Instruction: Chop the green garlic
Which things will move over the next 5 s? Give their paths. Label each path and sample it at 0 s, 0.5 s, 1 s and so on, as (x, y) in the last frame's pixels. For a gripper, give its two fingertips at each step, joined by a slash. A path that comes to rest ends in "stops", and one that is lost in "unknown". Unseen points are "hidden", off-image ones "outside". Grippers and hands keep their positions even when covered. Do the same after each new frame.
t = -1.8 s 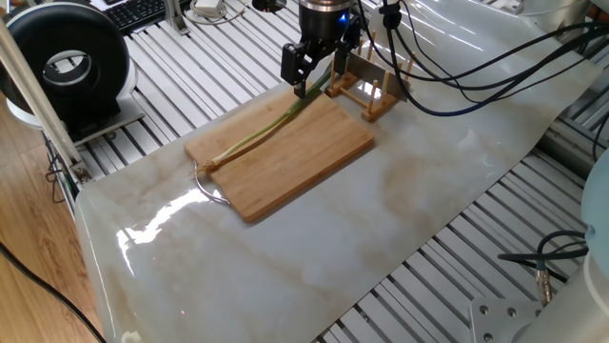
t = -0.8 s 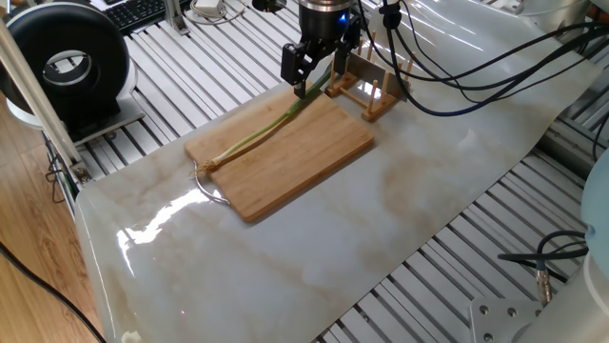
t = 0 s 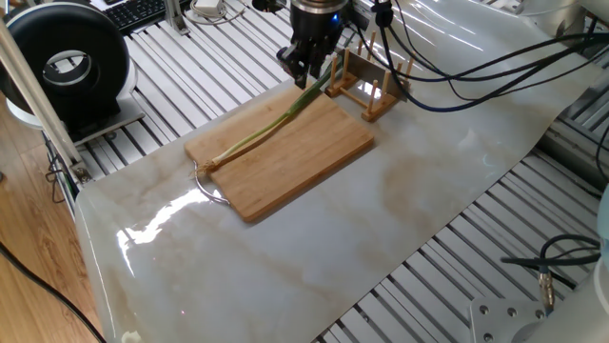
gripper: (301, 85)/(310, 79) (302, 79)/(303, 79) (307, 79)/(307, 78) (315, 76)/(315, 75) (326, 78)/(326, 77) (338, 81)/(339, 81) (348, 75)/(349, 75) (352, 76)/(353, 75) (344, 79)/(344, 78) (343, 76)/(343, 75) (338, 56)/(345, 49)

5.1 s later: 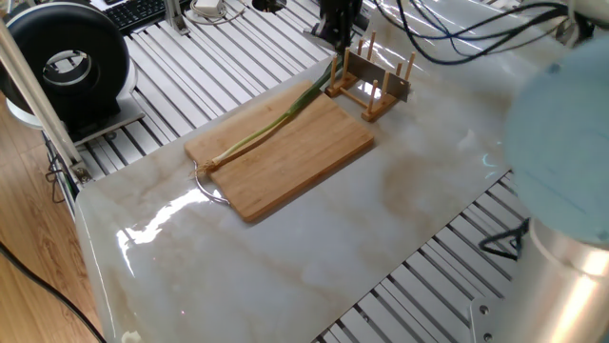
gripper: (339, 53)/(346, 45) (349, 46)/(354, 39) (354, 50)/(359, 43) (361, 54)/(366, 48) (369, 62)/(375, 54) (367, 61)/(374, 54) (366, 62)/(372, 54) (365, 64)/(371, 56) (365, 66)/(371, 59) (368, 69)/(374, 62) (369, 72)/(374, 65)

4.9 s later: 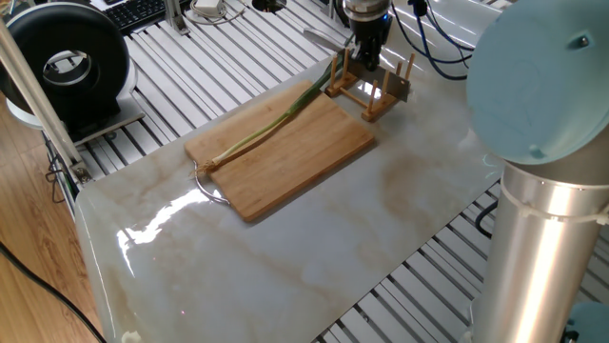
steel cleaver: (362, 68) (362, 68) (362, 67) (362, 67) (362, 67) (362, 67) (362, 66) (362, 65) (364, 62) (366, 54) (365, 41)
gripper: (369, 71)/(374, 64) (369, 75)/(374, 69) (369, 75)/(374, 70) (368, 74)/(372, 70) (367, 73)/(370, 69) (366, 73)/(369, 69) (367, 71)/(368, 70) (367, 69)/(368, 69) (370, 66)/(371, 65) (371, 59)/(371, 59) (370, 47)/(371, 47)

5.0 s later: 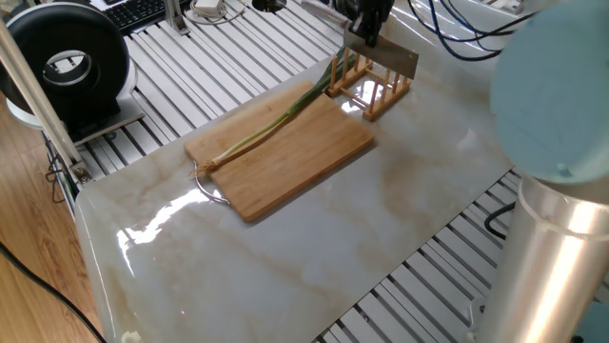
steel cleaver: (365, 41) (353, 48) (344, 54) (327, 71) (326, 70) (315, 72) (297, 83) (294, 87) (299, 86) (294, 86) (270, 97)
gripper: (370, 46)/(371, 46) (361, 47)/(361, 47) (343, 62)/(343, 61) (329, 72)/(330, 71) (327, 72)/(328, 72) (315, 76)/(315, 75) (294, 86)/(295, 86) (285, 88)/(286, 88) (300, 87)/(301, 87) (296, 88)/(297, 88) (272, 96)/(273, 96)

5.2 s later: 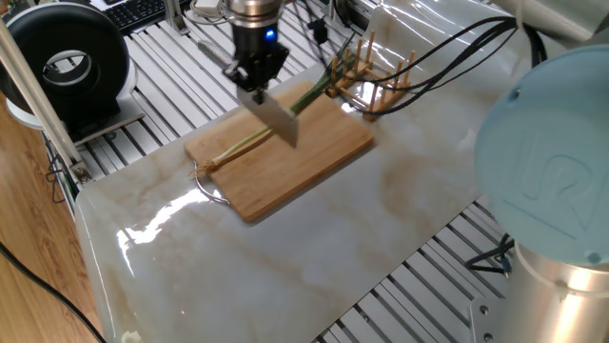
steel cleaver: (258, 102) (248, 108) (246, 108) (235, 113) (222, 120) (212, 128) (209, 129) (207, 131) (208, 132) stops
gripper: (259, 101)/(260, 100) (246, 107)/(246, 107) (246, 107)/(247, 107) (230, 109)/(231, 109) (212, 118)/(212, 118) (211, 124)/(212, 124) (209, 127)/(209, 126) (206, 129)/(206, 129) (205, 131)/(206, 131) stops

